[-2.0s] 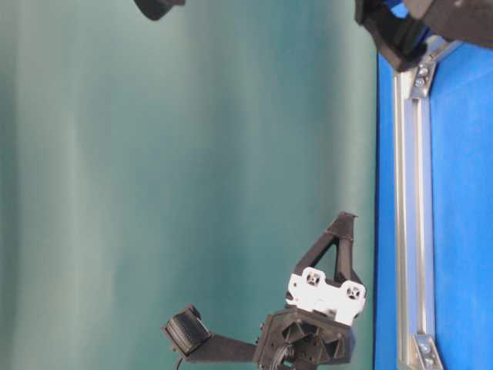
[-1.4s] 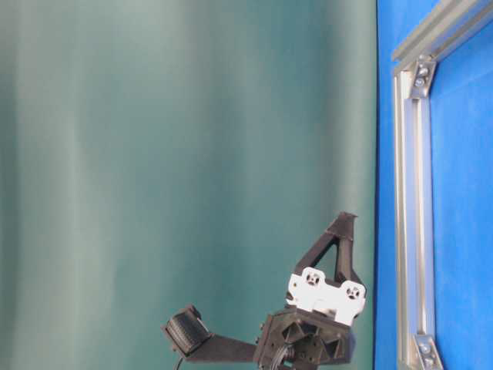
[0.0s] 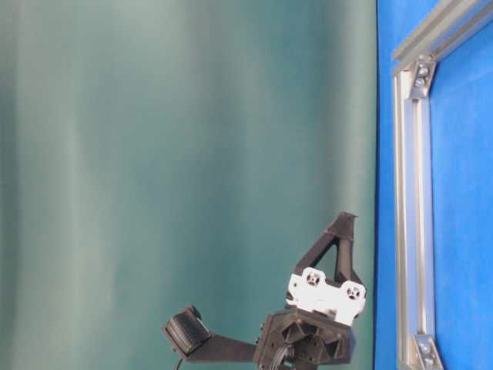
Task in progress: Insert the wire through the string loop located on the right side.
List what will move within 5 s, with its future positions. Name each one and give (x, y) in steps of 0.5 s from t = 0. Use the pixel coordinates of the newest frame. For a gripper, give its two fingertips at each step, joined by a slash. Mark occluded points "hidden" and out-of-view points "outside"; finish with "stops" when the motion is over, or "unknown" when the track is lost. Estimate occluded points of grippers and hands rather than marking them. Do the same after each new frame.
left gripper: (354, 215)/(350, 214) (354, 215)/(350, 214) (354, 215)/(350, 214) (354, 215)/(350, 214) (354, 215)/(350, 214) (354, 215)/(350, 214) (354, 215)/(350, 214) (354, 215)/(350, 214) (367, 213)/(363, 212) (423, 217)/(418, 216) (484, 221)/(478, 220)

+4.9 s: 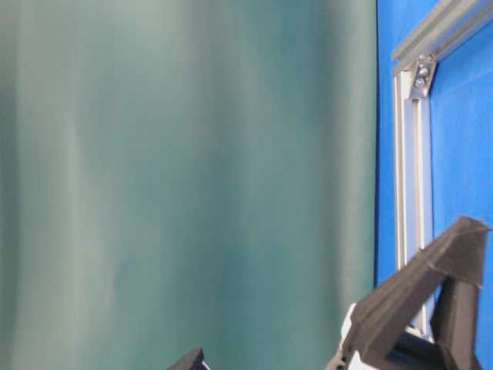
left gripper: (484, 225)/(478, 224) (469, 158)/(463, 156) (431, 6)/(425, 5) (444, 1)/(436, 1) outside outside outside outside outside outside outside

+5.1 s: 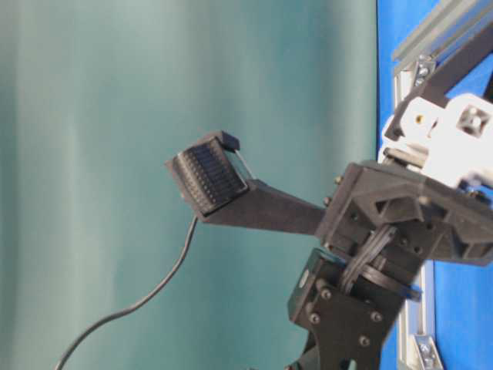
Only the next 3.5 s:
black wire: hidden hidden (489, 138) (485, 297) hidden hidden hidden hidden

